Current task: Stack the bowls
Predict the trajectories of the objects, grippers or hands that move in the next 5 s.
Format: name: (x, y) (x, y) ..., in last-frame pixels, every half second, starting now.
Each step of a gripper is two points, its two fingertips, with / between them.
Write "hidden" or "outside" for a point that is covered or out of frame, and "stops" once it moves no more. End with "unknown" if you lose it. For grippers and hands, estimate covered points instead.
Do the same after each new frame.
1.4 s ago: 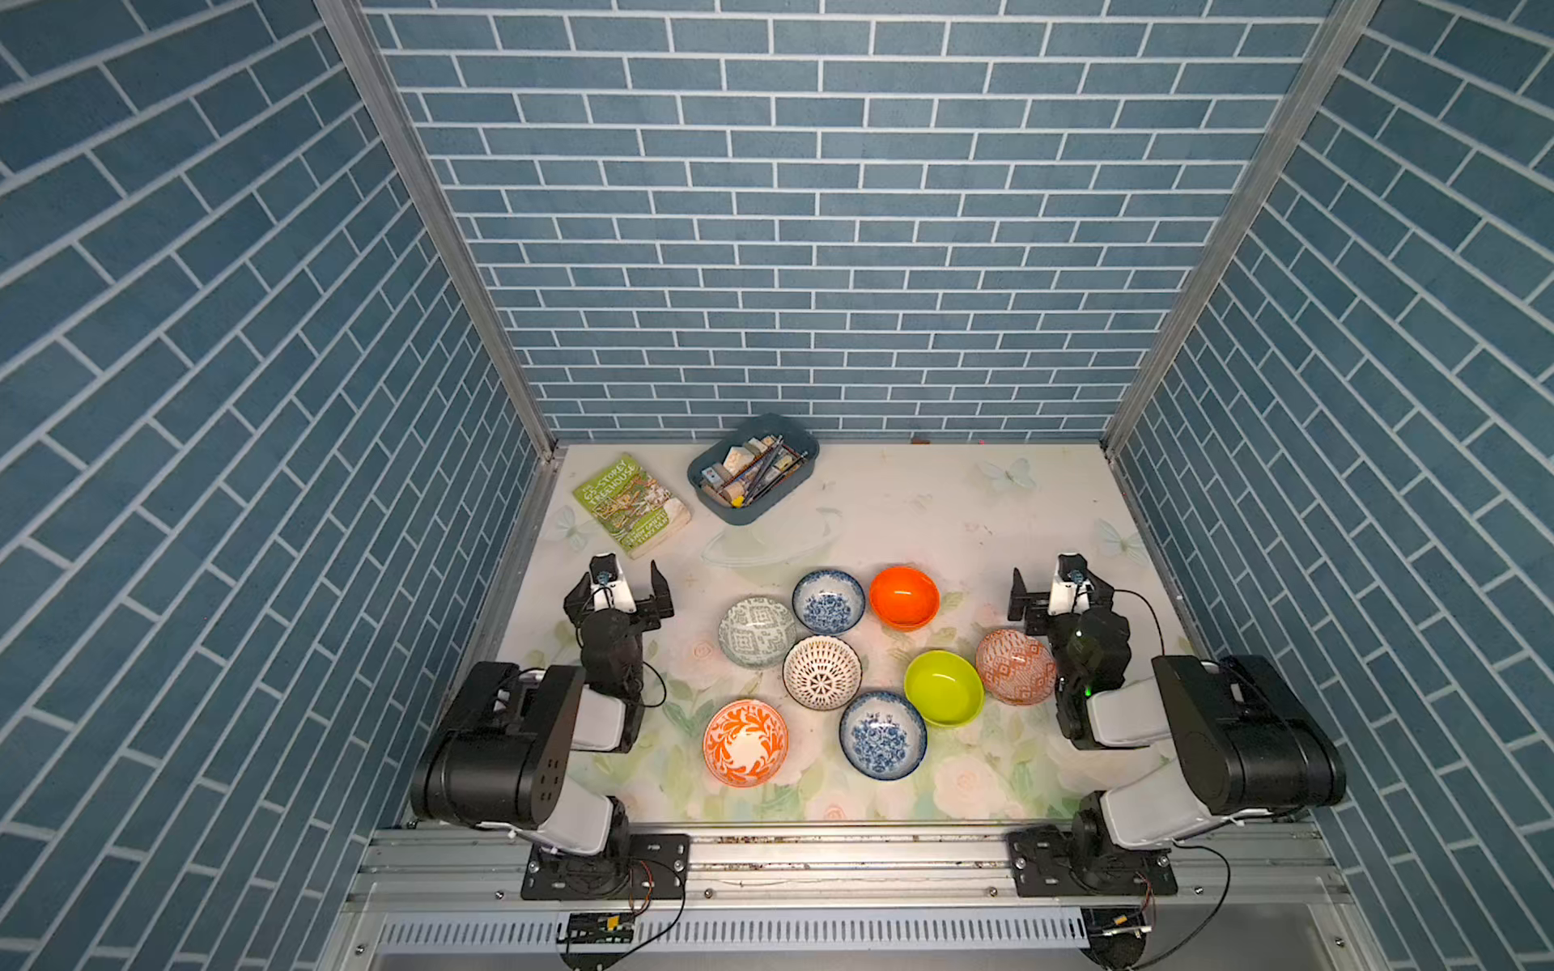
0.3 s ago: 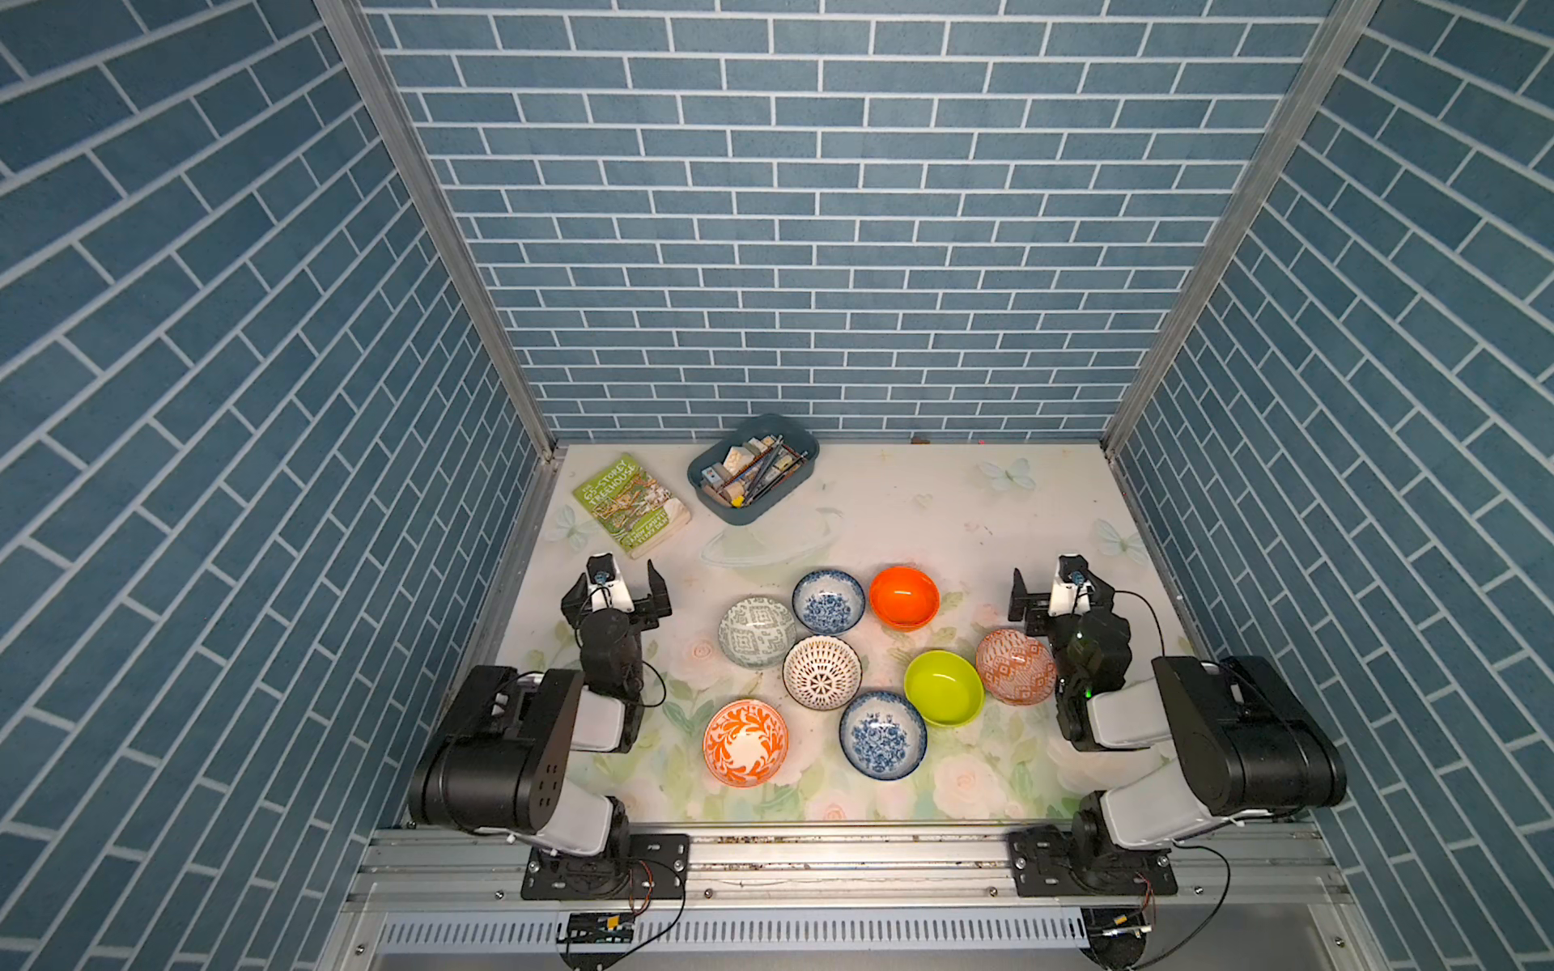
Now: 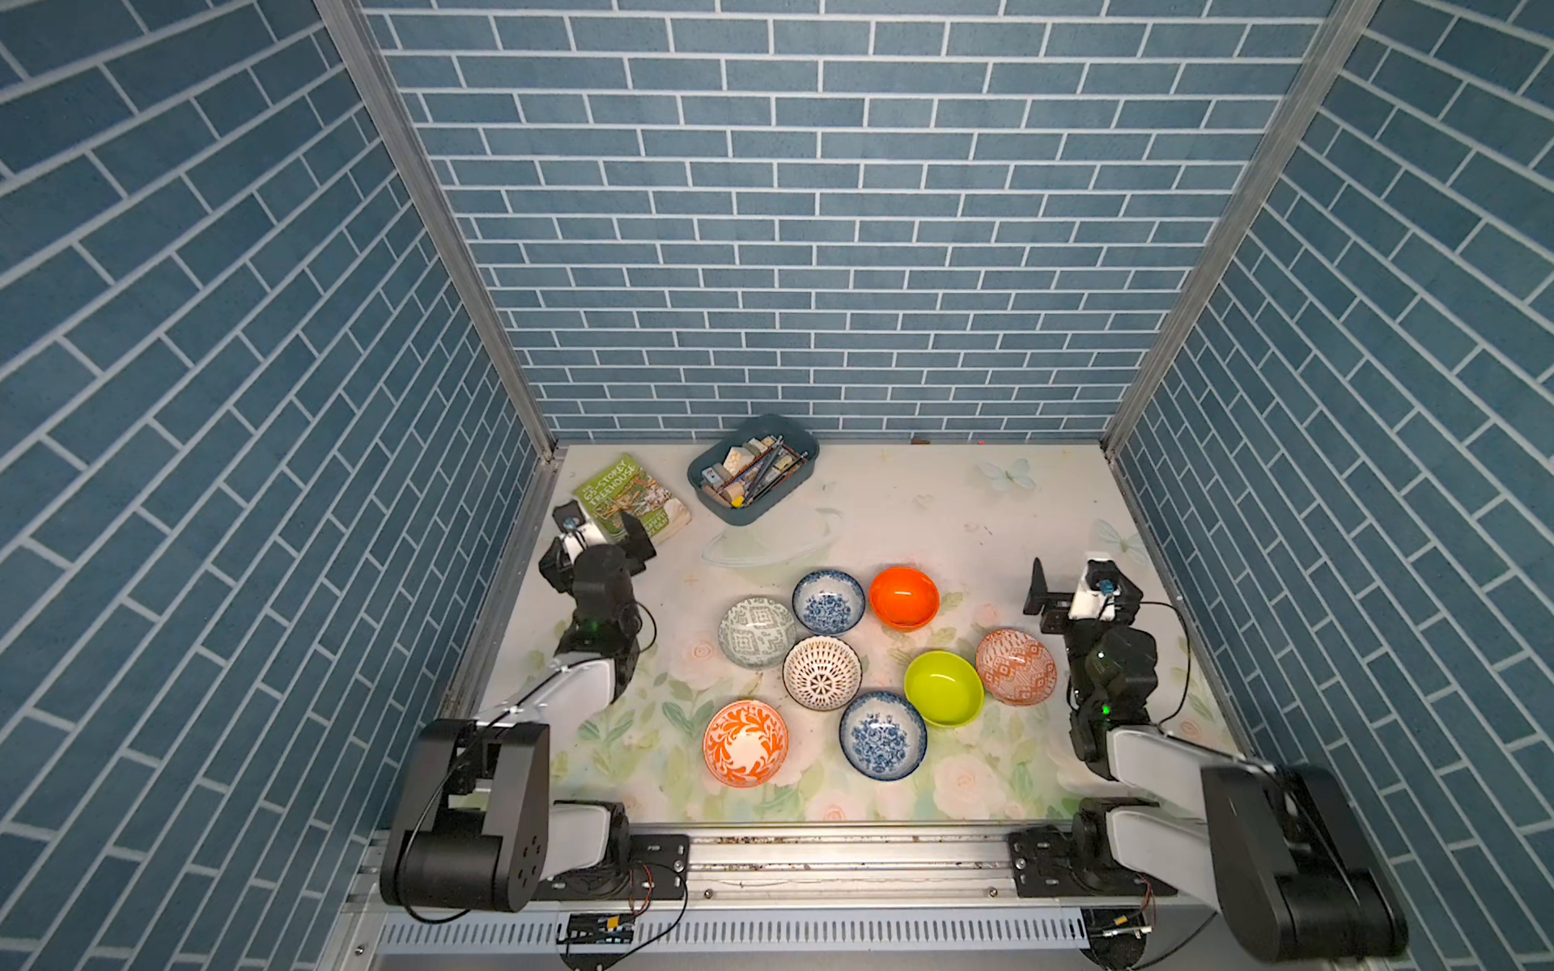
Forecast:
grey-green patterned bowl: (758, 629) (758, 629) (758, 629) (758, 629) (756, 606) (759, 582) stops
robot's left gripper: (559, 539)/(621, 513) (604, 556)/(662, 529) (692, 626)/(747, 605) (713, 635)/(740, 624) (721, 615)/(726, 613) (724, 588)/(729, 586) (716, 589)/(726, 584) (688, 590)/(741, 564) (694, 646)/(744, 623) (703, 651)/(752, 630) (704, 652)/(753, 632)
robot's right gripper: (1036, 560)/(1104, 563) (954, 559)/(993, 570) (896, 594)/(946, 599) (899, 594)/(947, 599) (899, 594)/(947, 599) (898, 594)/(946, 599) (895, 592)/(944, 597) (926, 571)/(979, 583) (952, 600)/(992, 616) (869, 632)/(899, 633) (838, 644)/(862, 642)

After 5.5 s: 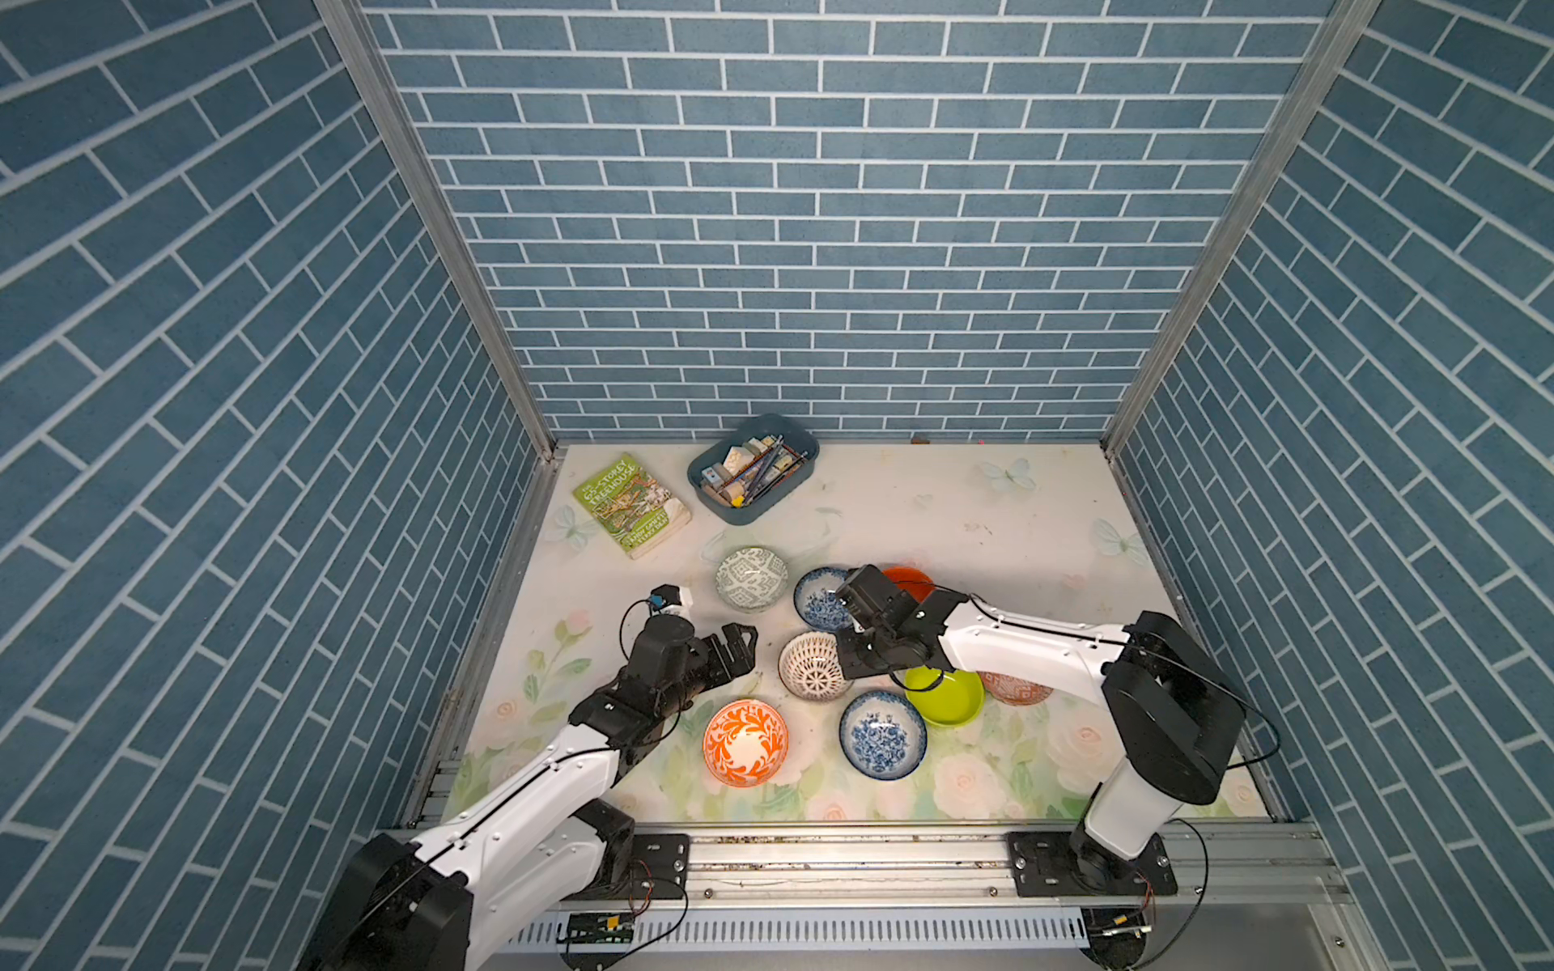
white bowl with brown lattice pattern: (816, 668) (814, 662) (813, 641) (813, 624) (812, 616) (804, 610) (765, 579) (746, 558) (749, 569) stops
robot's left gripper: (707, 651)/(756, 632) (712, 651)/(761, 634) (752, 622)/(795, 613) (771, 615)/(802, 609) (769, 624)/(788, 620) (766, 610)/(772, 609) (715, 586)/(721, 584) (716, 569)/(721, 566) (724, 577)/(729, 573) (718, 591)/(723, 588) (728, 581)/(732, 578)
robot's right gripper: (844, 659)/(850, 658) (843, 657)/(847, 657) (840, 631)/(844, 631) (839, 612)/(843, 612) (837, 606)/(840, 605) (830, 599)/(835, 598) (834, 591)/(891, 585) (849, 601)/(904, 597) stops

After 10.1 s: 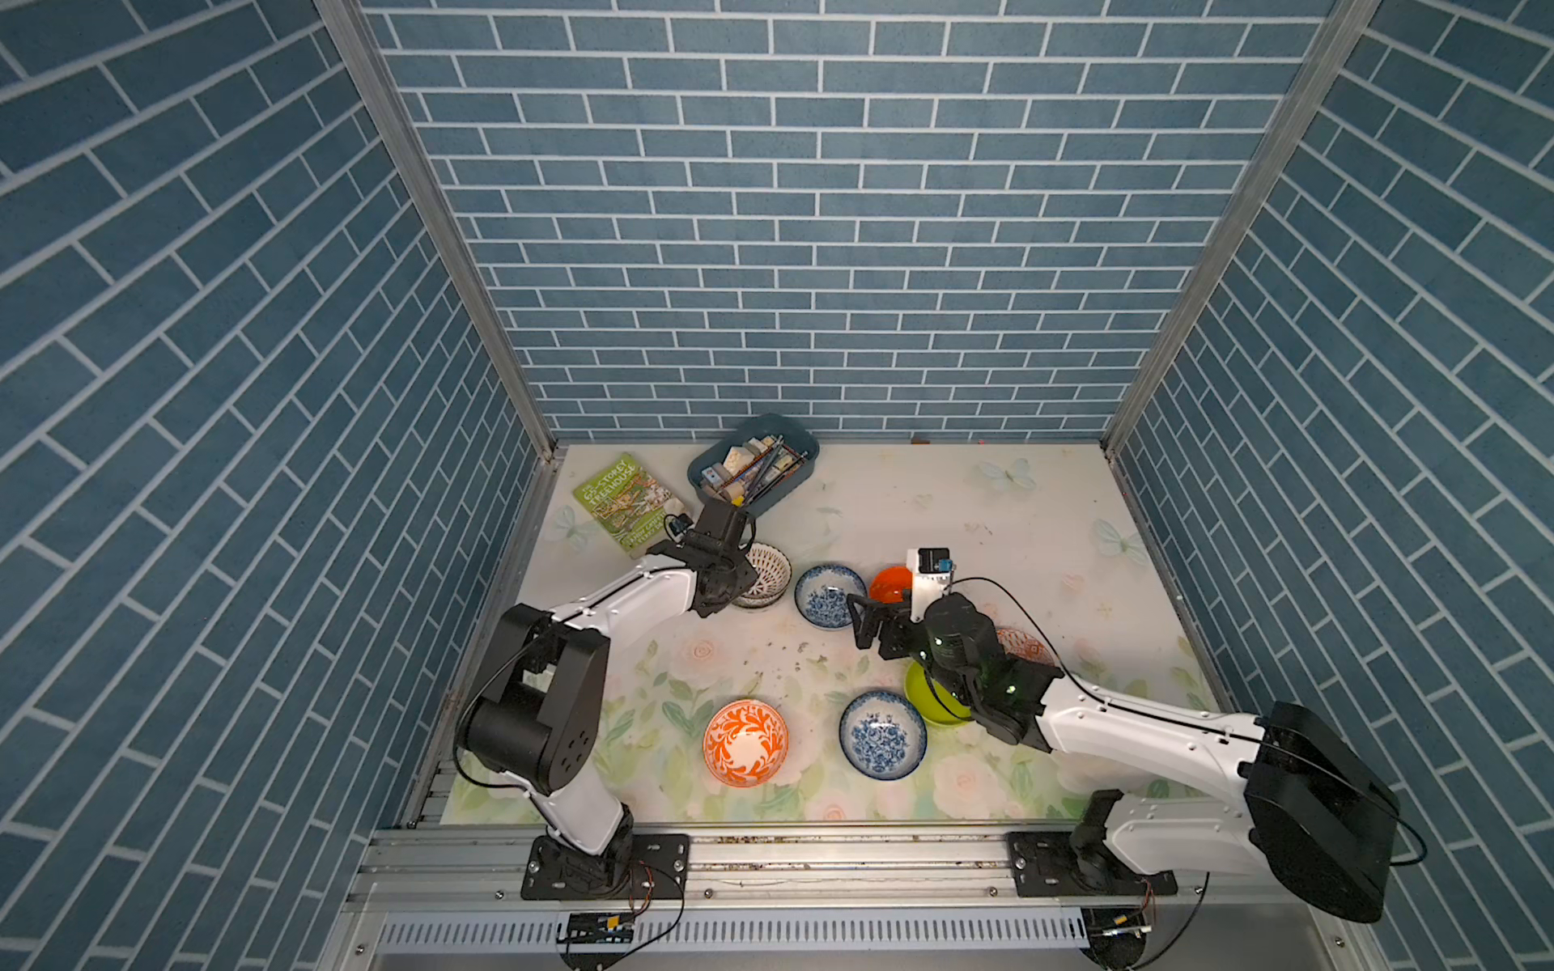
robot's left gripper: (725, 589)/(740, 578) (722, 589)/(738, 577) (718, 590)/(734, 578) (719, 587)/(726, 582) (723, 592)/(726, 590) (716, 593)/(736, 577) (697, 625)/(730, 602) (711, 659)/(752, 639) stops
robot's right gripper: (850, 597)/(902, 593) (850, 597)/(902, 593) (849, 597)/(902, 593) (850, 597)/(902, 593) (850, 597)/(902, 593) (850, 597)/(902, 593) (858, 599)/(910, 601) (888, 669)/(932, 674) (910, 720)/(944, 725) stops

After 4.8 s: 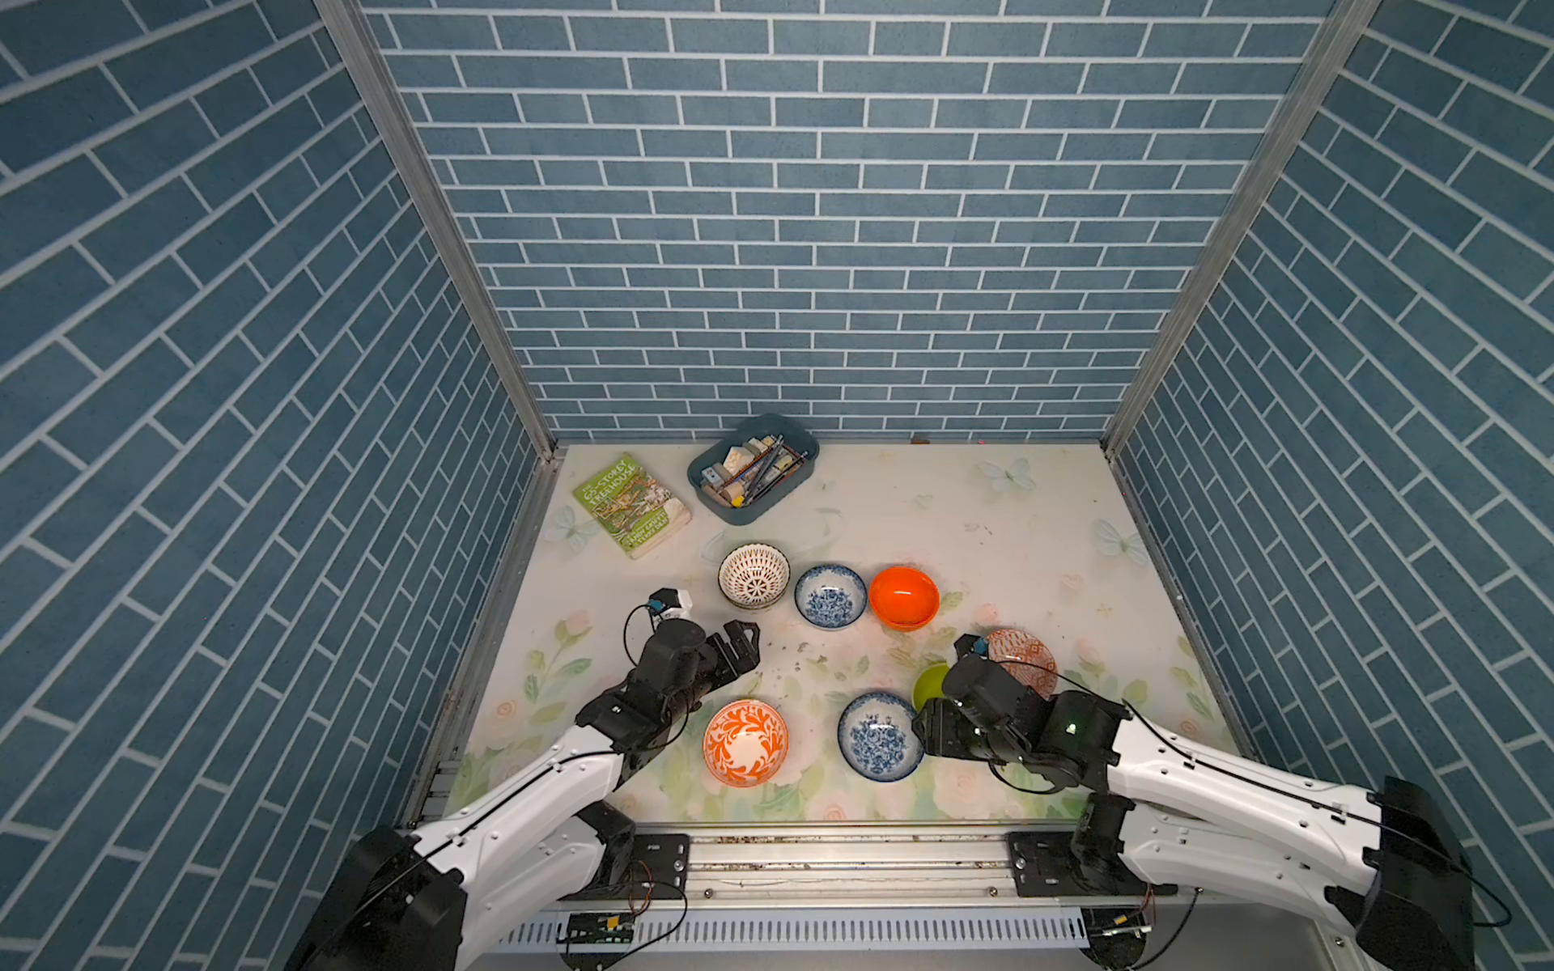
blue and white floral bowl: (881, 733) (881, 733) (881, 733) (878, 738) (867, 711) (851, 622) (832, 577) (827, 580) stops
robot's right gripper: (913, 726)/(948, 730) (900, 735)/(936, 737) (903, 749)/(932, 752) (904, 752)/(919, 754) (894, 730)/(898, 730) (882, 612)/(886, 613) (860, 580)/(864, 580) (851, 582)/(855, 582) (856, 582)/(860, 582) (861, 588)/(865, 588) (849, 585)/(870, 585)

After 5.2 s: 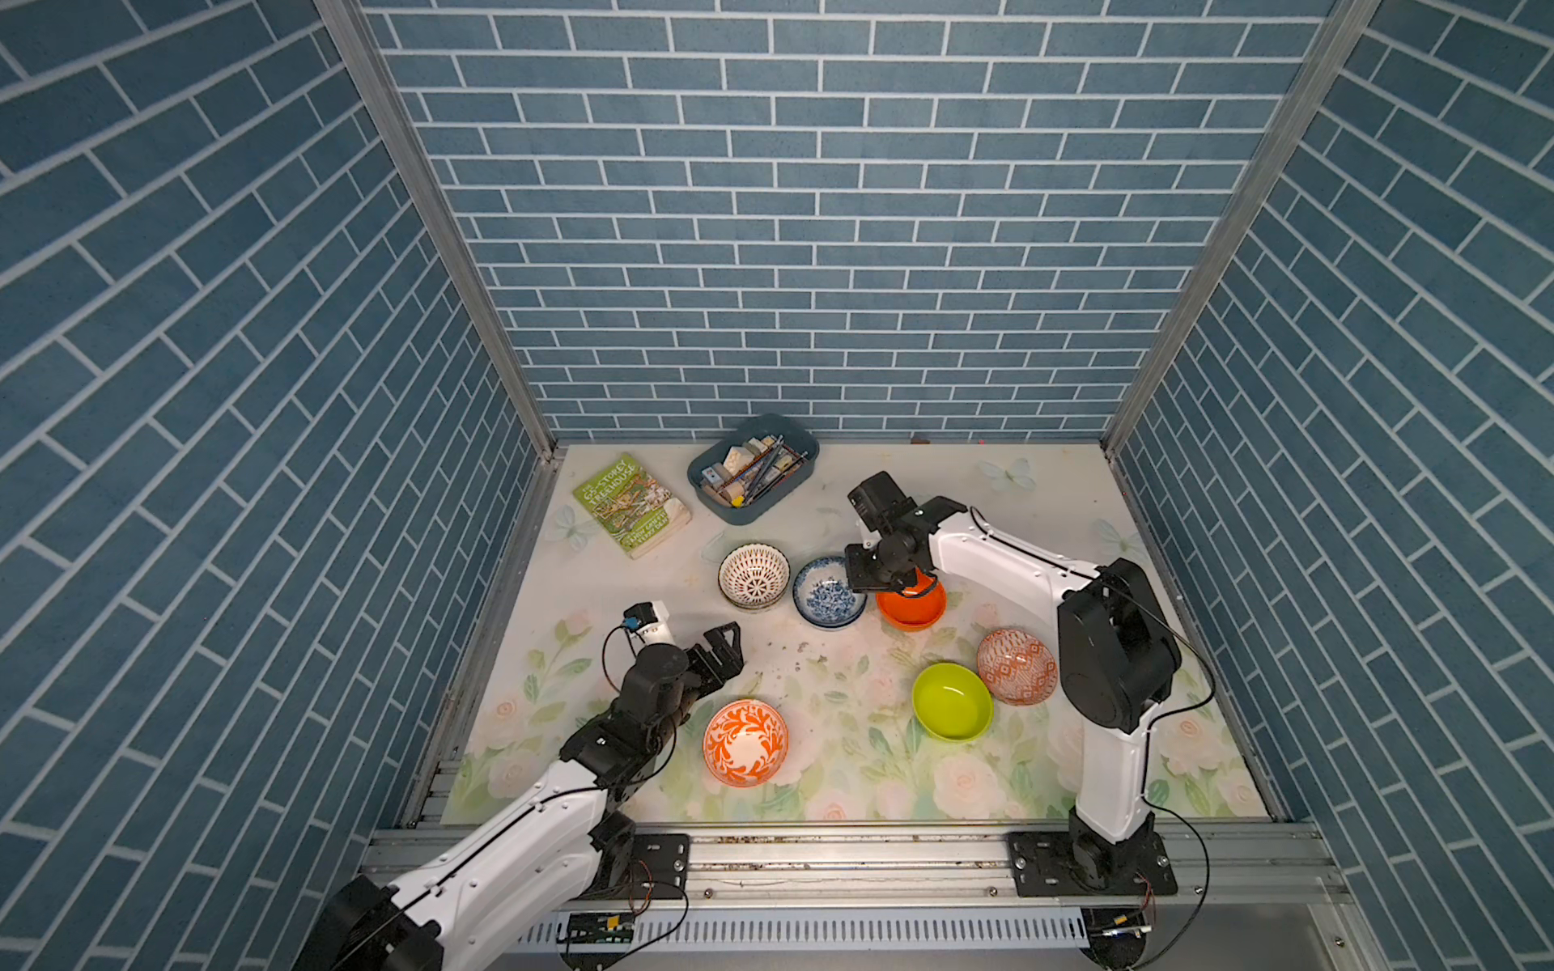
robot's right gripper: (849, 583)/(868, 582) (857, 588)/(860, 588) (853, 589)/(856, 589) (839, 579)/(865, 580) (817, 625)/(842, 623) (812, 648)/(833, 648) (819, 642)/(840, 643) (822, 631)/(840, 632) (834, 623)/(859, 625) (924, 676)/(957, 680) (969, 730)/(997, 738)

